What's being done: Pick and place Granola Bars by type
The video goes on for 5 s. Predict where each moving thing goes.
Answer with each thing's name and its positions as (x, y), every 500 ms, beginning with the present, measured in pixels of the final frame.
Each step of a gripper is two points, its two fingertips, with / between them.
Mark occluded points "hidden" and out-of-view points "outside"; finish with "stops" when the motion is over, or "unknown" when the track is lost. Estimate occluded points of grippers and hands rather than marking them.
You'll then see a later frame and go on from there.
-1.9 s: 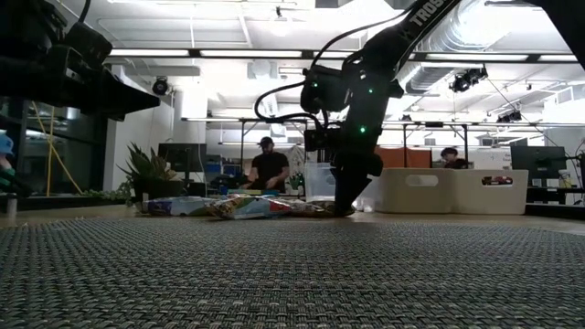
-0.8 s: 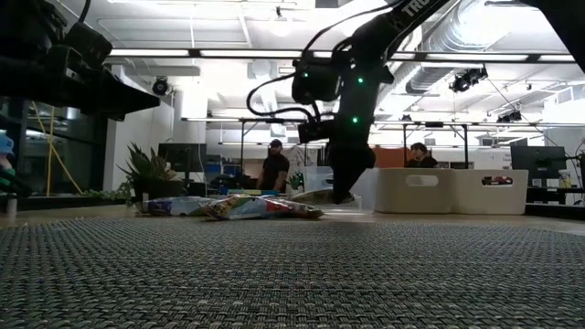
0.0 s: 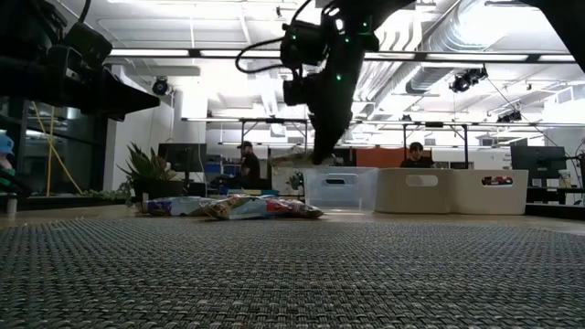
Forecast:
pale wrapped granola bar: (302, 161) (284, 132) (257, 58) hidden hidden hidden (424, 86) (437, 124) hidden hidden hidden
robot's right gripper: (316, 165)/(316, 165) (294, 133)/(295, 136) (267, 59)/(267, 63) outside outside outside (421, 45)/(425, 43) (435, 136)/(439, 135) (459, 171)/(464, 169) (471, 189)/(476, 187) (466, 190)/(477, 187)

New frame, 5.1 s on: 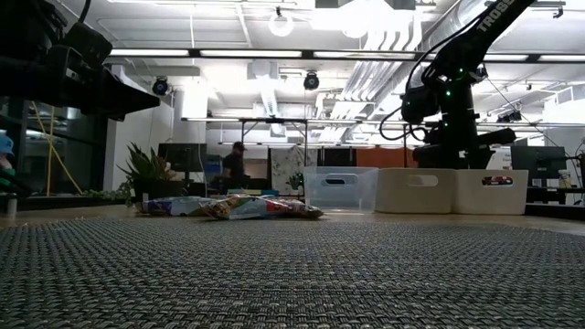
robot's right gripper: (466, 190)/(478, 187) (461, 172)/(473, 170) (431, 139)/(441, 140) (361, 83)/(368, 90) (335, 3)/(336, 15) outside/(323, 0) (313, 1)/(318, 16) (296, 104)/(307, 109) (299, 160)/(310, 161) (301, 186)/(312, 185) (293, 191)/(315, 192)

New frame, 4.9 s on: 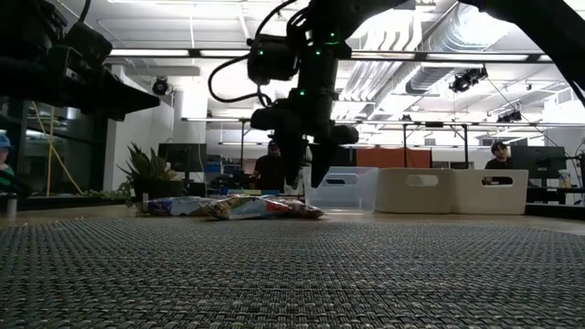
brown wrapped granola bar: (292, 210) (294, 210) (294, 210) (295, 210) (292, 205) (286, 196) (270, 163) (237, 87) hidden hidden hidden
robot's right gripper: (291, 186)/(313, 187) (301, 211)/(323, 212) (295, 223)/(316, 224) (304, 229)/(316, 228) (307, 226)/(315, 225) (298, 208)/(306, 208) (281, 166)/(290, 169) (238, 72)/(244, 81) (223, 28)/(225, 40) outside outside

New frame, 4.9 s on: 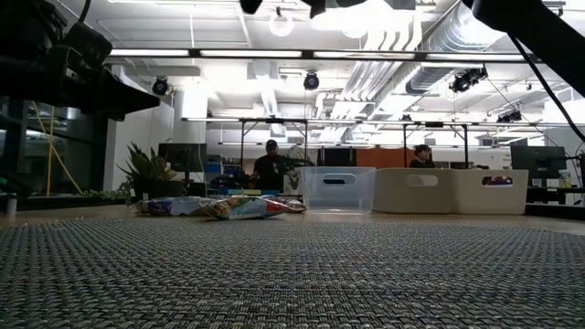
brown wrapped granola bar: hidden hidden (381, 17) (406, 65) (443, 130) hidden hidden hidden hidden hidden hidden
robot's right gripper: outside outside outside (419, 73)/(426, 70) (450, 140)/(460, 138) (458, 175)/(468, 174) (456, 175)/(467, 174) (445, 168)/(463, 167) (367, 107)/(381, 115) (317, 66)/(326, 79) (291, 90)/(298, 105)

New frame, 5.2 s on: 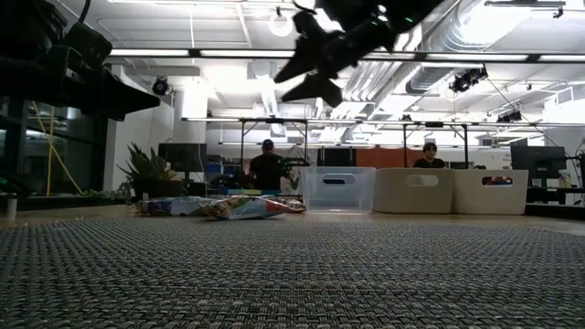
robot's right gripper: (272, 83)/(279, 98) (265, 114)/(272, 121) (262, 140)/(272, 145) (260, 147)/(275, 152) (254, 177)/(270, 182) (268, 191)/(285, 194) (276, 195)/(293, 197) (278, 195)/(294, 196) (273, 194)/(297, 197) (276, 195)/(299, 197) (269, 193)/(292, 196)

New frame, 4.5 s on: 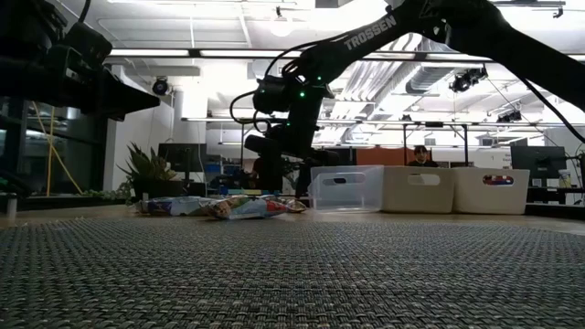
robot's right gripper: (276, 195)/(299, 197) (269, 193)/(292, 196) (271, 196)/(284, 194) (295, 201)/(298, 193) (299, 202)/(296, 196) (303, 202)/(301, 198) (301, 199)/(301, 199) (288, 194)/(288, 194) (274, 190)/(274, 189) (291, 191)/(291, 191) (306, 195)/(306, 195)

